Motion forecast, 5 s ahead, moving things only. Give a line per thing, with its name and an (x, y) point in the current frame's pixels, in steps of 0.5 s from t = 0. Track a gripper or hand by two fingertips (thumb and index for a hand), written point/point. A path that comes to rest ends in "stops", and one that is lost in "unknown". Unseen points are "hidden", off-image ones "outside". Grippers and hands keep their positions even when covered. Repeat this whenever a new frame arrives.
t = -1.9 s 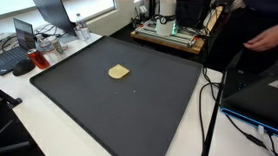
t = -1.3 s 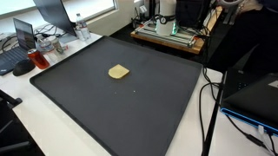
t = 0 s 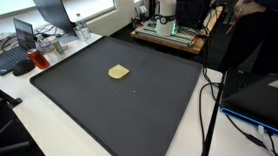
white scraper blade with markers: hidden hidden (125, 35) (114, 42) (112, 43) (112, 43) (112, 43) (112, 43) (112, 43) (108, 45) (96, 50)
gripper: outside (139, 15)/(140, 15) (129, 28)/(129, 28) (117, 38)/(118, 38) (117, 38)/(117, 38) (117, 38)/(117, 38) (117, 38)/(117, 38) (117, 38)/(117, 38) (117, 38)/(117, 38) (115, 39)/(116, 39) (102, 47)/(102, 47)

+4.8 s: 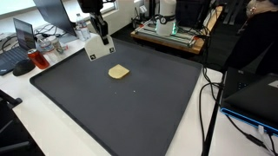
white scraper blade with markers: (99, 48) (91, 54) (95, 58) (100, 61) (110, 67) (112, 67) (117, 69) (122, 74) (117, 77) (105, 75) (96, 69)
gripper: (106, 43)/(106, 44) (98, 51)/(98, 52) (98, 53)/(98, 53) (106, 59)/(106, 59) (117, 64)/(118, 64) (120, 63)/(121, 64) (124, 65)/(125, 65) (130, 70)/(131, 71) (126, 74)/(126, 74) (111, 72)/(112, 72) (100, 67)/(100, 67)

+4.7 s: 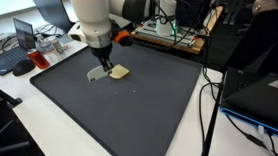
white scraper blade with markers: (99, 73) (94, 65) (88, 57) (86, 49) (93, 46) (95, 48) (98, 50) (99, 48) (106, 47) (114, 42) (122, 39)
gripper: (106, 69)/(106, 70) (95, 64)/(95, 64) (86, 56)/(86, 56) (91, 44)/(92, 44) (97, 41)/(97, 42) (98, 43)/(98, 43) (102, 48)/(102, 48) (104, 46)/(104, 46) (111, 46)/(111, 46) (115, 40)/(116, 40) (129, 35)/(129, 35)

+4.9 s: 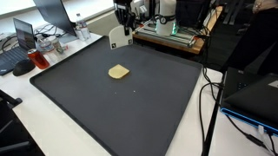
white scraper blade with markers: (121, 37) (124, 45) (127, 52) (124, 59) (121, 65) (118, 69) stops
person's hand: outside outside outside outside outside outside outside (263, 10)/(264, 17) (260, 11)/(261, 19) (257, 13)/(257, 20) (257, 6)/(260, 11)
gripper: (126, 35)/(126, 35) (131, 44)/(132, 44) (131, 48)/(132, 48) (128, 57)/(129, 57) (126, 61)/(127, 62) (122, 64)/(123, 65) (122, 65)/(123, 66) (123, 66)/(123, 66) (122, 66)/(123, 66) stops

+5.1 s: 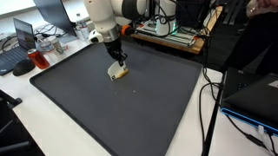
pale yellow cheese slice: (118, 71) (121, 68) (122, 68) (120, 69) (121, 68) (126, 64) (126, 63) (124, 66) (122, 67) (120, 68) (120, 69)
white scraper blade with markers: (117, 71) (122, 66) (123, 66) (120, 68) (121, 67) (126, 61) (126, 61) (123, 64) (118, 69) (113, 73) (108, 77)
person's hand: (258, 3)/(262, 7) (260, 5)/(263, 10) (260, 10)/(262, 16) (258, 10)/(259, 17) (258, 2)/(261, 6) (258, 2)/(261, 6) (257, 12)/(259, 20) (259, 14)/(260, 22) (260, 16)/(260, 24) (261, 17)/(260, 25) (263, 13)/(263, 21)
gripper: (121, 65)/(121, 65) (126, 61)/(127, 61) (127, 60)/(127, 61) (124, 63)/(124, 63) (125, 61)/(126, 61) (131, 56)/(131, 56) (131, 56)/(131, 56) (127, 60)/(128, 60) (122, 65)/(122, 65) (117, 69)/(117, 69) (112, 74)/(112, 74)

